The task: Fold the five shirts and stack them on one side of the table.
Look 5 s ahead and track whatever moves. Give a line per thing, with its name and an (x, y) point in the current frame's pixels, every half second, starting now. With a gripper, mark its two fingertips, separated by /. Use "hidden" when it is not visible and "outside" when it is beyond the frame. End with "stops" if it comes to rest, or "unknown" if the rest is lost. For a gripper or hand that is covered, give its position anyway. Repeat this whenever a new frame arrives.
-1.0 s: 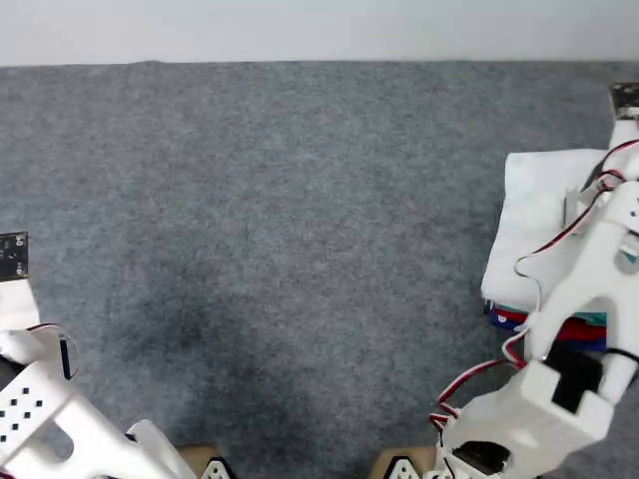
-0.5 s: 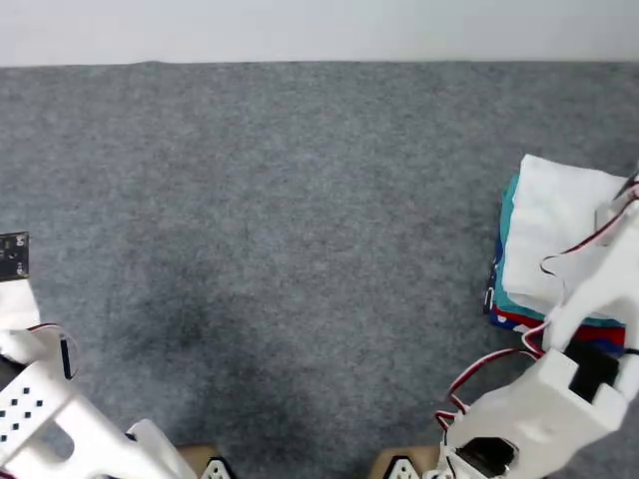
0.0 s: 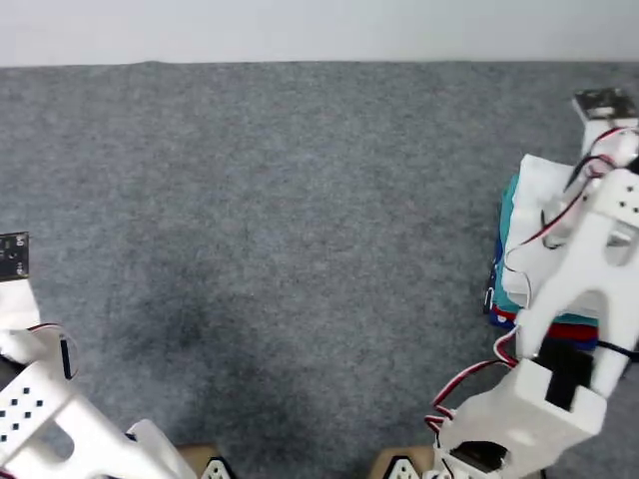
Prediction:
left gripper: (48, 366)/(60, 364) (49, 367)/(61, 365) (51, 368)/(63, 366) (49, 370)/(61, 366) (87, 367)/(99, 364) (144, 358)/(156, 359) (186, 356)/(198, 359) (191, 366)/(203, 369) stops
right gripper: (546, 242)/(573, 249) (521, 273)/(548, 278) (584, 265)/(606, 272) (607, 265)/(626, 277) (558, 287)/(577, 299) (476, 322)/(492, 328) (424, 351)/(436, 351) (415, 366)/(427, 365) (415, 372)/(427, 371) stops

